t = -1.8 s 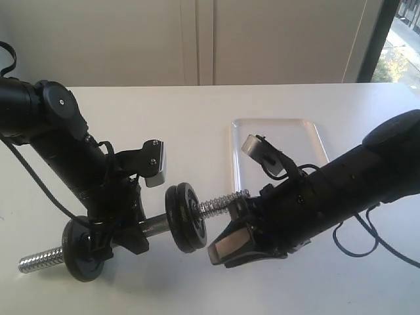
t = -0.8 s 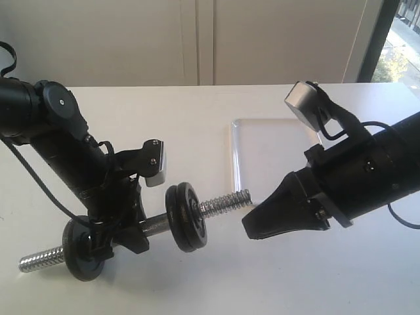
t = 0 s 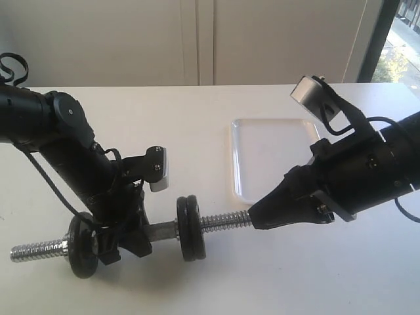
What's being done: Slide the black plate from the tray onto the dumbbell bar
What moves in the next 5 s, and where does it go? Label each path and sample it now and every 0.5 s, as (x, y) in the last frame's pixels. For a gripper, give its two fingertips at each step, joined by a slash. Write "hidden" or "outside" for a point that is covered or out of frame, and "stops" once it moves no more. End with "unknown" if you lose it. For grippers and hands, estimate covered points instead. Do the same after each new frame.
robot's left gripper: (148, 235)/(148, 253) (147, 237)/(149, 255) (158, 213)/(164, 243) (154, 212)/(159, 247) (124, 183)/(125, 185) (74, 150)/(76, 152) (0, 125)/(3, 127) outside outside stops
robot's right gripper: (249, 222)/(250, 222) (250, 221)/(250, 221) (250, 220)/(250, 220) (250, 219)/(250, 219) (250, 219)/(250, 219) (250, 219)/(250, 219) (262, 190)/(262, 190) (333, 127)/(333, 127) (356, 114)/(356, 114) stops

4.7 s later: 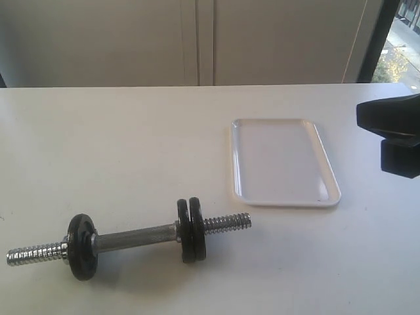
robot's right gripper: (356, 115)/(356, 115) (356, 114)/(356, 114) (356, 114)/(356, 114) (356, 114)/(356, 114) (356, 114)/(356, 114) (356, 114)/(356, 114) (356, 114)/(356, 114) (352, 127)/(352, 127) stops

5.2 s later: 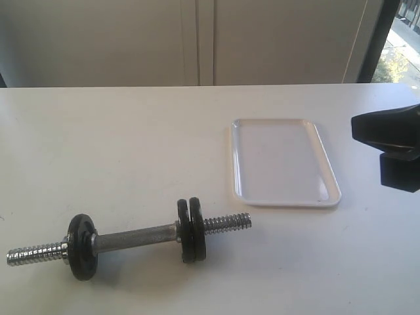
robot's right gripper: (351, 127)/(351, 127) (351, 128)/(351, 128) (351, 128)/(351, 128) (351, 128)/(351, 128) (351, 128)/(351, 128) (351, 128)/(351, 128) (351, 128)/(351, 128) (356, 130)/(356, 130) outside outside outside

